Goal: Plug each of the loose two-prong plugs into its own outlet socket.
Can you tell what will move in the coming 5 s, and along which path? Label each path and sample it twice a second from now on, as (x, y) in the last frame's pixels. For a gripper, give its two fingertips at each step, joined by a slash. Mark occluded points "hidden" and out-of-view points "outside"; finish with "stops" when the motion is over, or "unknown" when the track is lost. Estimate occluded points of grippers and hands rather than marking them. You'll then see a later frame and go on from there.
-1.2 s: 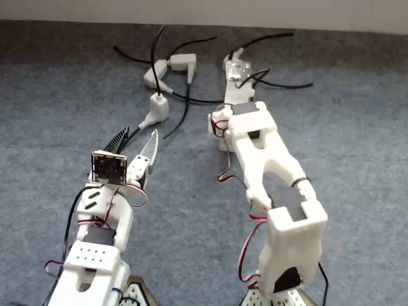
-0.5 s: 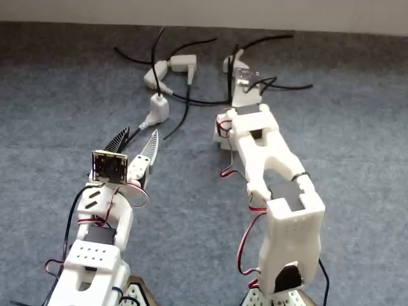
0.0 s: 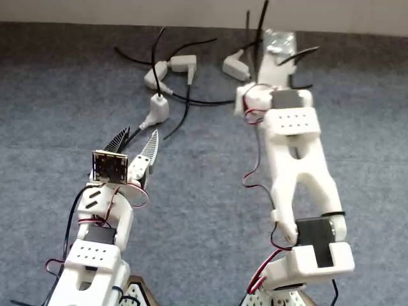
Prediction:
left gripper: (129, 126)/(157, 129) (129, 126)/(157, 129) (129, 126)/(157, 129) (131, 116)/(160, 119) (120, 75)/(154, 81) (57, 116)/(107, 121) (46, 178)/(97, 182) (74, 192)/(116, 195) (93, 194)/(128, 195) (112, 196)/(140, 196) (113, 207)/(140, 207)
right gripper: (249, 98)/(267, 98) (261, 88)/(278, 88) (268, 85)/(288, 85) (285, 68)/(309, 70) outside (340, 18)/(406, 8) outside outside outside (256, 194)/(276, 193) (259, 203)/(279, 202)

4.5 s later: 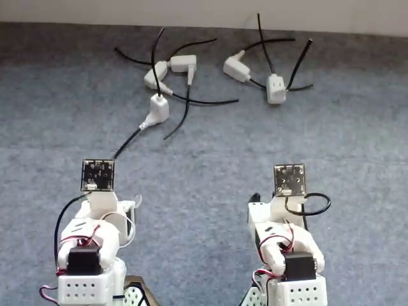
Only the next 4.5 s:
left gripper: (112, 196)/(140, 196) (113, 207)/(140, 207) (113, 215)/(141, 215) stops
right gripper: (256, 194)/(276, 193) (259, 203)/(279, 202) (261, 210)/(280, 210) stops

